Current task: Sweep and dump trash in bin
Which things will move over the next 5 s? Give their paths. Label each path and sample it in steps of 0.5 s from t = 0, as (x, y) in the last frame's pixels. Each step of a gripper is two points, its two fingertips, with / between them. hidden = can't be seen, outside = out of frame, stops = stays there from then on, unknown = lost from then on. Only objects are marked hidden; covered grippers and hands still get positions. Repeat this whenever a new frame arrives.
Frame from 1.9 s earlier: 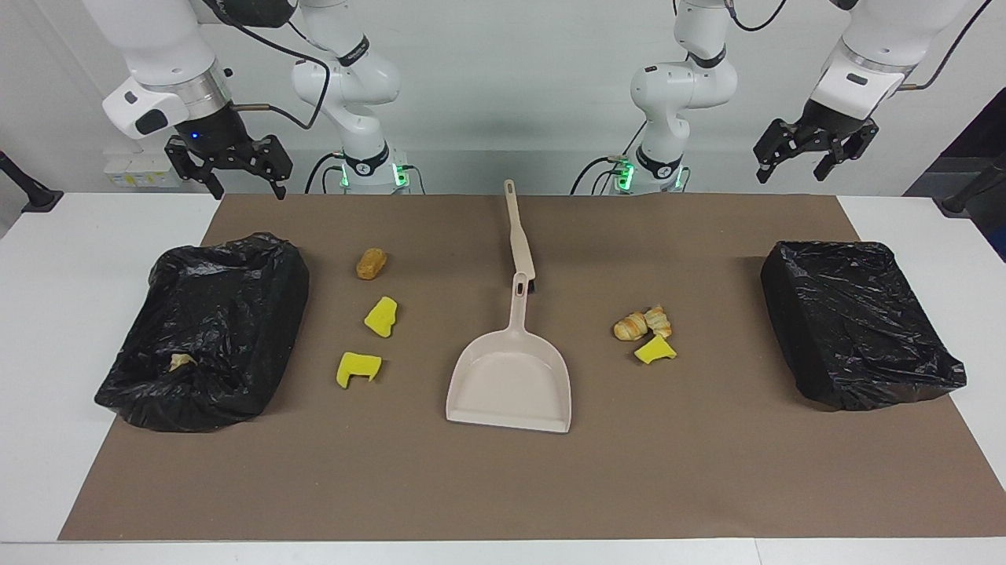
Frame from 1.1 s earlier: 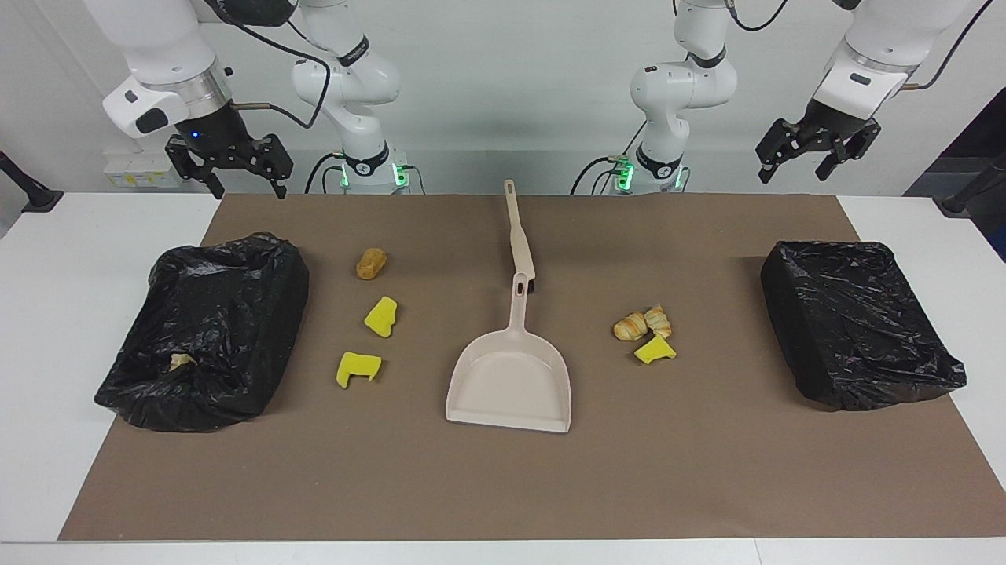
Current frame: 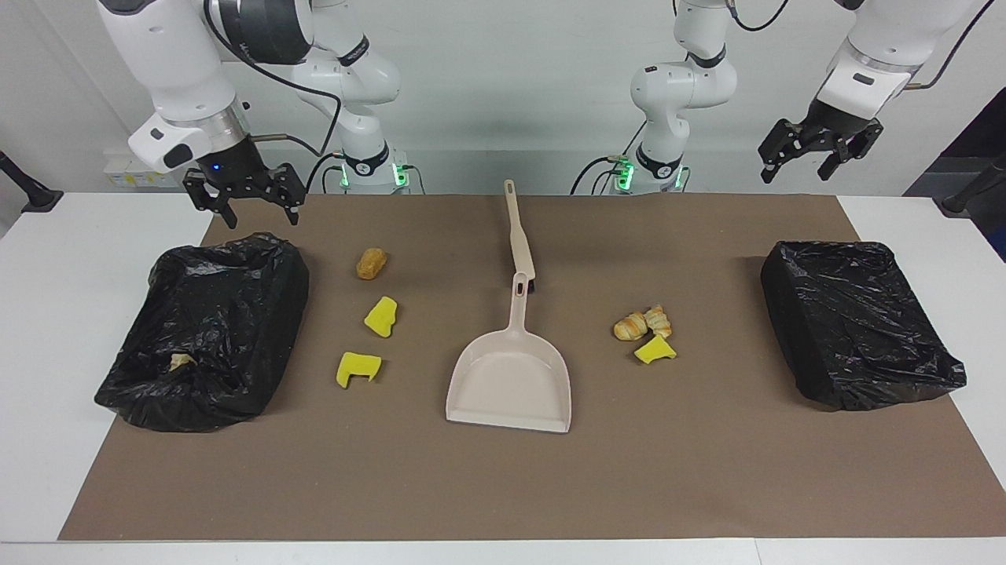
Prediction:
beige dustpan: (509, 375) (509, 375) (509, 375) (509, 375) (509, 375) (509, 375) (502, 375) (506, 372) (495, 356) (481, 348) (468, 341)
robot's left gripper: (768, 179)/(821, 176) (770, 179)/(823, 176) (768, 179)/(820, 176) (768, 179)/(821, 176) (769, 182)/(821, 179) (783, 206)/(836, 202) (779, 208)/(832, 205) (751, 215)/(803, 213) (665, 217)/(713, 213) (556, 206)/(597, 200) (511, 207)/(548, 202)
robot's right gripper: (235, 224)/(293, 221) (275, 257)/(332, 250) (335, 279)/(388, 274) (416, 288)/(465, 288) (479, 308)/(524, 311) (499, 302)/(538, 305) (500, 304)/(514, 305) (481, 301)/(496, 299) (438, 294)/(452, 287) (419, 295)/(427, 283) (390, 305)/(396, 292)

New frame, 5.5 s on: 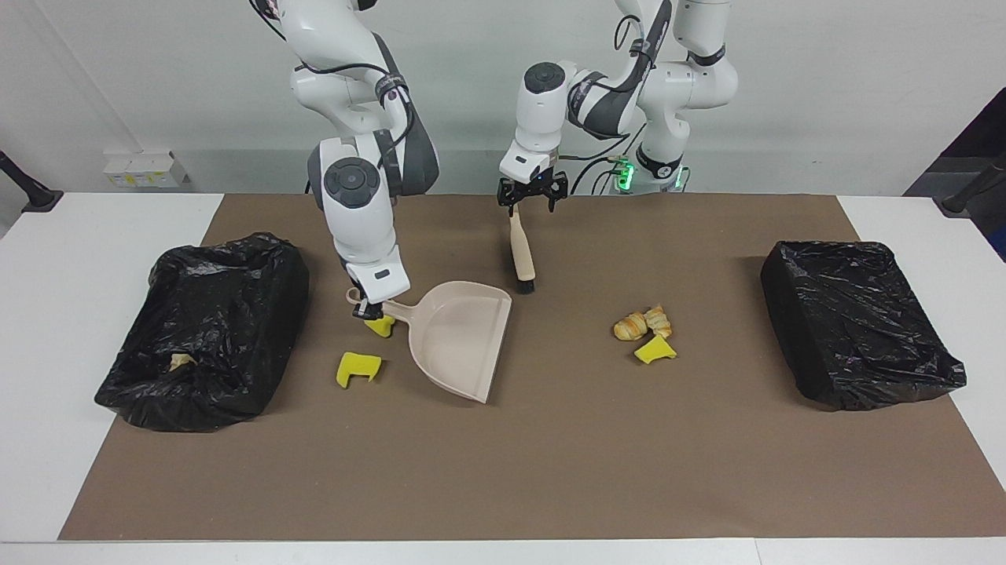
beige dustpan: (456, 334) (453, 329) (453, 328) (453, 328) (453, 328) (453, 328) (458, 325) (472, 317) (486, 315) (503, 316) (512, 320)
beige hand brush: (520, 242) (520, 242) (520, 242) (522, 242) (526, 242) (597, 259) (697, 288) (707, 311) (661, 309) (618, 300) (574, 288)
small croissant: (630, 326) (630, 326) (630, 326) (630, 326) (630, 326) (630, 326) (630, 326) (628, 326) (606, 325) (579, 324) (530, 317)
striped pastry piece: (657, 320) (657, 320) (657, 320) (657, 320) (657, 320) (657, 320) (657, 320) (654, 320) (628, 317) (597, 312) (554, 308)
yellow sponge wedge: (656, 350) (656, 350) (656, 350) (656, 350) (656, 350) (656, 350) (656, 350) (652, 350) (624, 347) (593, 343) (540, 338)
robot's left gripper: (511, 215)/(547, 211) (503, 214)/(539, 211) (501, 215)/(537, 213) (510, 218)/(525, 217) (517, 216)/(527, 216) (583, 222)/(595, 222) (678, 248)/(690, 248) (696, 276)/(707, 276) (660, 281)/(670, 281) (600, 268)/(610, 267) (555, 257)/(565, 257)
robot's right gripper: (378, 315)/(384, 302) (377, 311)/(382, 298) (379, 311)/(384, 298) (379, 310)/(384, 297) (379, 310)/(384, 297) (378, 310)/(383, 297) (383, 309)/(388, 296) (401, 305)/(404, 292) (413, 302)/(415, 290) (437, 304)/(440, 292) (445, 309)/(448, 297)

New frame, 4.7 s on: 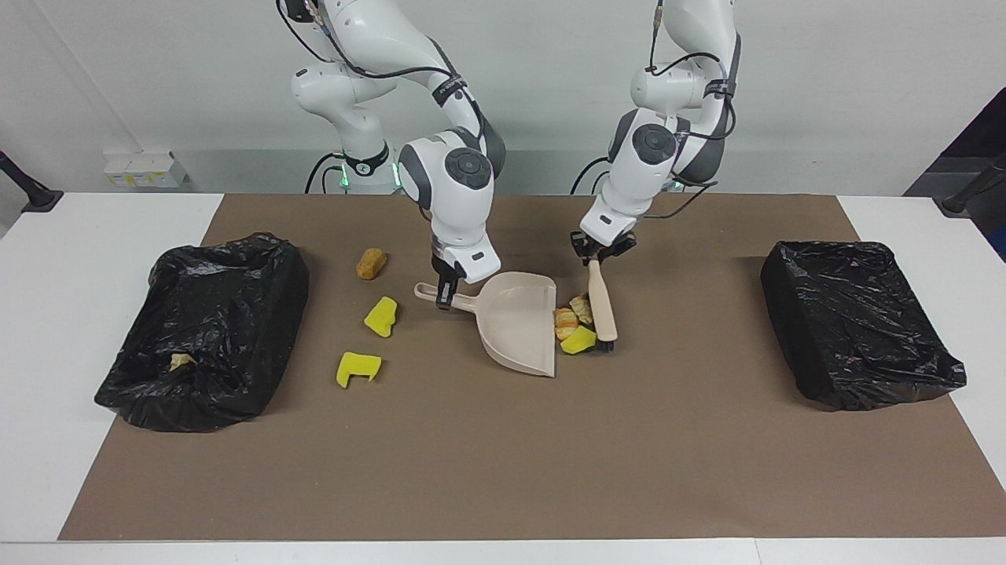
beige dustpan: (511, 319) (512, 322) (488, 328) (434, 324) (344, 318) (241, 314) (164, 300) (150, 275) (172, 266) (197, 259) (260, 283)
beige hand brush: (600, 293) (554, 285) (564, 271) (575, 244) (561, 246) (550, 251) (544, 250) stops
small croissant: (564, 323) (504, 313) (476, 316) (422, 312) (338, 305) (242, 300) (169, 284) (174, 273) (217, 282) hidden hidden
striped pastry piece: (582, 309) (534, 308) (509, 311) (458, 305) (377, 297) (282, 299) (211, 291) (215, 283) (252, 298) stops
yellow sponge wedge: (578, 341) (511, 336) (481, 341) (425, 339) (336, 334) (228, 328) (147, 309) (162, 298) (211, 313) (202, 318) (198, 320)
robot's left gripper: (586, 264)/(596, 264) (539, 254)/(550, 255) (553, 247)/(564, 247) (562, 200)/(573, 199) (542, 221)/(552, 220) (533, 223)/(543, 222) (532, 222)/(542, 222) (529, 229)/(558, 227) (601, 240)/(641, 236) (687, 245)/(730, 243) (725, 228)/(775, 228)
robot's right gripper: (443, 307)/(446, 295) (445, 309)/(448, 297) (418, 309)/(423, 297) (366, 309)/(372, 296) (251, 304)/(258, 289) (166, 287)/(178, 274) (70, 250)/(87, 239) (52, 239)/(64, 225) (47, 228)/(55, 212) (55, 205)/(63, 190) (177, 245)/(189, 233)

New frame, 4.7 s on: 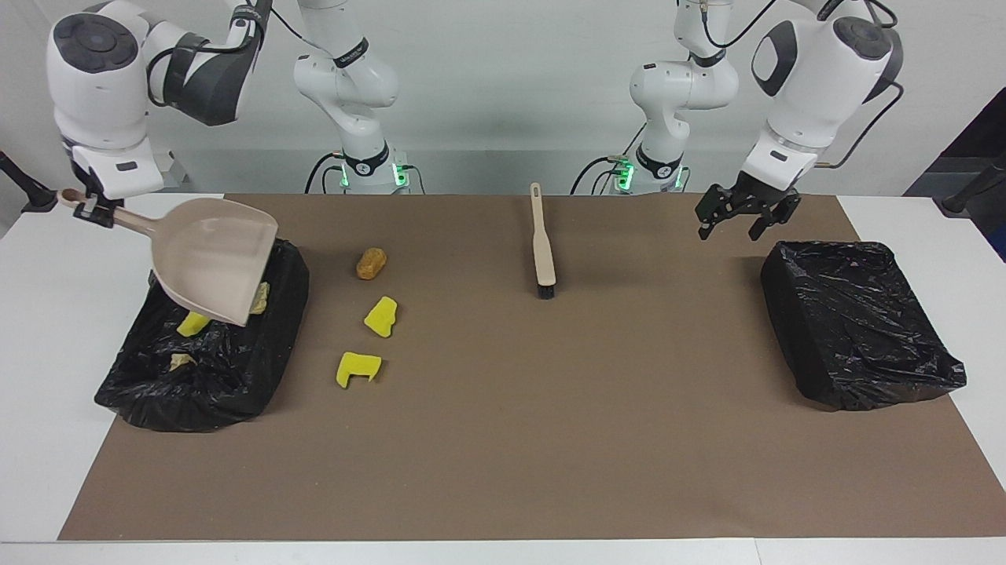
beige dustpan: (207, 256) (300, 303) (392, 351) (477, 384) (522, 394) stops
beige hand brush: (542, 248) (542, 248) (542, 248) (542, 248) hidden (542, 248) (542, 248) (542, 248) (542, 248) (537, 245) (495, 238)
robot's left gripper: (705, 236)/(752, 237) (742, 216)/(794, 216) (753, 207)/(806, 206) (756, 204)/(809, 202) (756, 193)/(808, 192) (757, 194)/(810, 192) (759, 194)/(812, 192) (760, 195)/(812, 194) (760, 194)/(812, 193) (765, 198)/(817, 195) (770, 221)/(824, 219)
robot's right gripper: (105, 224)/(114, 209) (245, 262)/(258, 251) (376, 293)/(390, 287) (466, 305)/(481, 305) (520, 321)/(535, 321) (503, 305)/(546, 303) (526, 250)/(566, 249) (525, 215)/(560, 214) (526, 216)/(547, 217) (532, 216)/(543, 217) (503, 200)/(513, 203)

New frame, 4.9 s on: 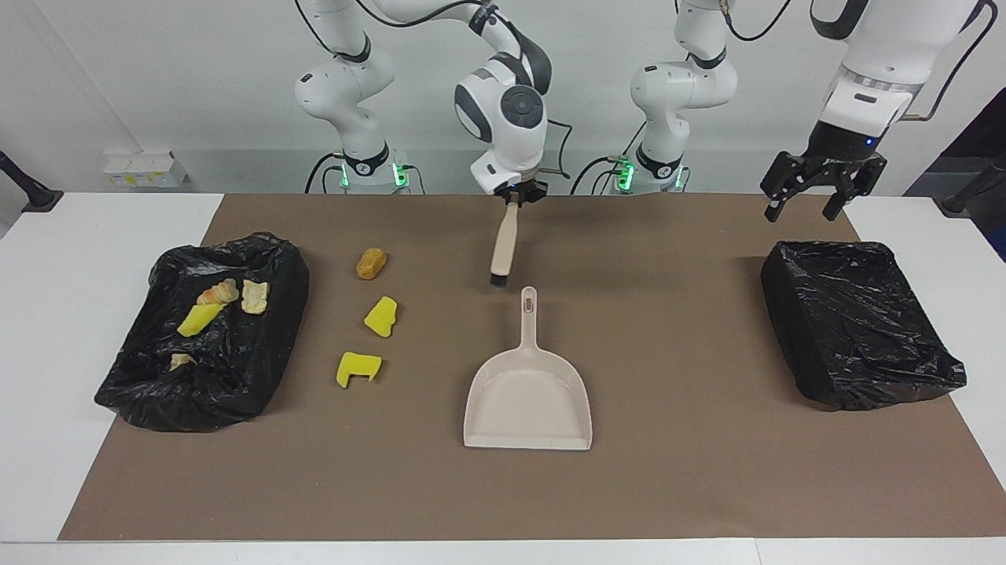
beige dustpan: (528, 395) (528, 395) (528, 395) (528, 395) (528, 396) (530, 396) (550, 381) (541, 337) (528, 313) stops
beige hand brush: (506, 237) (416, 249) (382, 239) (364, 242) (373, 279) (355, 317) (331, 337) (351, 333) (397, 324) (454, 318) (469, 311)
brown oval bread roll: (371, 264) (371, 264) (365, 260) (367, 268) (388, 300) (395, 311) (395, 311) (395, 311) (417, 303) (441, 296) (442, 298)
yellow sponge chunk: (380, 317) (380, 317) (380, 317) (382, 319) (387, 326) (391, 337) (391, 337) (399, 333) (433, 320) (487, 310) (523, 307)
yellow L-shaped sponge piece: (358, 367) (358, 367) (358, 367) (358, 367) (358, 367) (358, 367) (360, 366) (376, 357) (421, 345) (478, 338) (515, 336)
robot's left gripper: (773, 218)/(827, 216) (660, 253)/(713, 255) (536, 286)/(583, 288) (515, 316)/(560, 320) (507, 320)/(546, 325) (523, 327)/(538, 329) (582, 309)/(597, 314) (596, 289)/(604, 300) (585, 276)/(591, 288) stops
robot's right gripper: (510, 202)/(521, 204) (437, 208)/(447, 213) (391, 198)/(400, 205) (386, 203)/(394, 209) (395, 242)/(405, 247) (375, 277)/(386, 281) (334, 297)/(346, 299) (350, 293)/(362, 292) (382, 288)/(394, 287) (456, 281)/(467, 280) (473, 275)/(485, 274)

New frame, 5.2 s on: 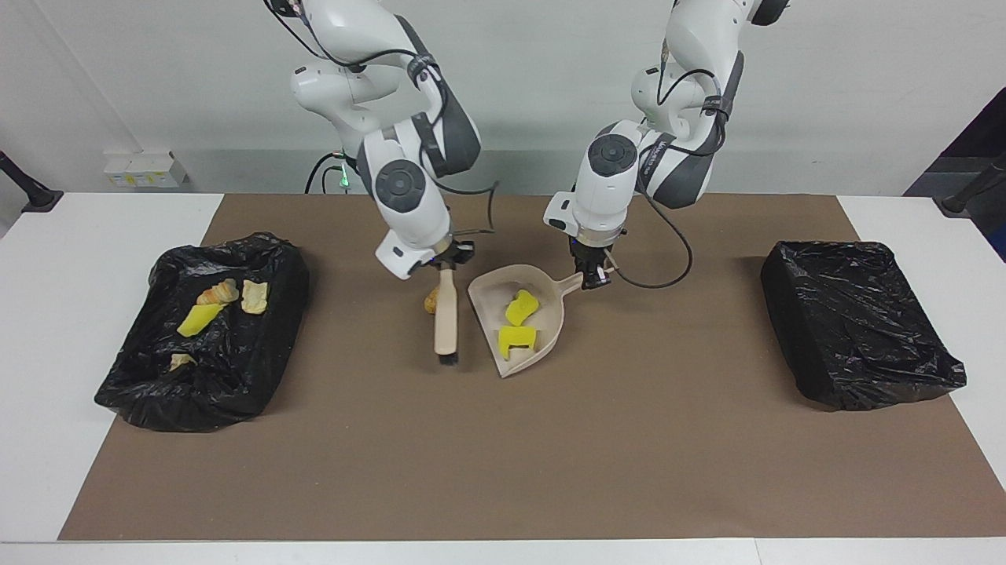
beige dustpan: (523, 312) (524, 295) (527, 291) (527, 295) (531, 315) (541, 341) (593, 370) (708, 387) (841, 376) (919, 331) (926, 300)
beige hand brush: (446, 306) (410, 283) (452, 274) (493, 258) (487, 252) (465, 248) (482, 247) (512, 250) (523, 245) stops
brown oval bread roll: (442, 298) (444, 297) (471, 291) (513, 292) (501, 315) (510, 345) (562, 379) (671, 397) (795, 387) (868, 333) (876, 298)
yellow sponge chunk: (522, 308) (524, 291) (529, 287) (539, 288) (544, 305) (552, 328) (595, 356) (694, 367) (816, 357) (902, 311) (921, 281)
yellow L-shaped sponge piece: (517, 339) (513, 321) (516, 317) (519, 322) (531, 342) (556, 368) (624, 392) (743, 396) (874, 379) (953, 337) (964, 308)
robot's left gripper: (580, 277)/(586, 288) (587, 271)/(590, 283) (589, 268)/(592, 280) (588, 269)/(592, 281) (587, 274)/(594, 284) (583, 287)/(594, 296) (610, 302)/(626, 308) (700, 302)/(717, 305) (802, 292)/(821, 294) (909, 251)/(928, 254) (950, 210)/(969, 216)
robot's right gripper: (440, 266)/(452, 265) (405, 242)/(416, 242) (452, 237)/(462, 237) (489, 225)/(500, 223) (479, 215)/(490, 212) (455, 211)/(466, 210) (475, 211)/(486, 211) (506, 218)/(517, 217) (508, 211)/(538, 210) (490, 211)/(532, 210) (413, 226)/(462, 222)

